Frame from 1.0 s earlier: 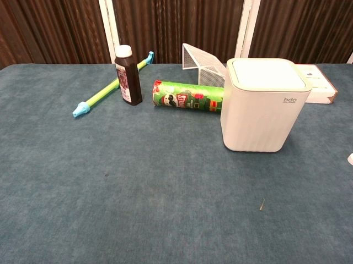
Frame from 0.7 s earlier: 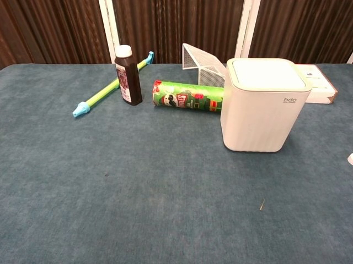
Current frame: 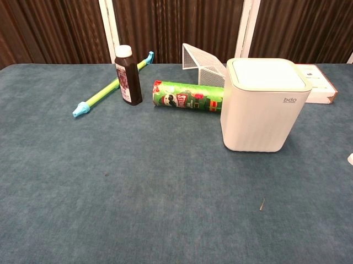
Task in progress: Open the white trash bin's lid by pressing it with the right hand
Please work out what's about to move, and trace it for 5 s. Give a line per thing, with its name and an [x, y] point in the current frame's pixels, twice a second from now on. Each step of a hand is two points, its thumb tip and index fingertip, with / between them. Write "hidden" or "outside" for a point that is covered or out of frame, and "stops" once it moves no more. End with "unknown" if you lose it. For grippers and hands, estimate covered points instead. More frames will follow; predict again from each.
white trash bin with hinged lid: [263, 103] [262, 103] [262, 103] [261, 102] [260, 101] [262, 86] stops
right robot hand: outside [351, 114]/[325, 74] [339, 123]/[286, 80] [336, 126]/[280, 82] [335, 122]/[280, 76] outside outside outside [352, 162]/[352, 143] [352, 165]/[350, 148] [352, 166]/[351, 152]

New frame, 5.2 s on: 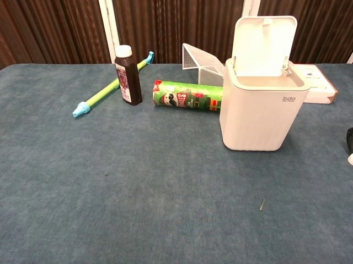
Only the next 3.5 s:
small white ball with green mark: [352, 160] [352, 150] [347, 110] [319, 67] [281, 64] hidden hidden hidden
right robot hand: [352, 166]/[351, 153] [352, 156]/[351, 142] [349, 116]/[347, 100] [323, 76]/[316, 56] [288, 70]/[279, 50] [317, 76]/[301, 5] outside outside

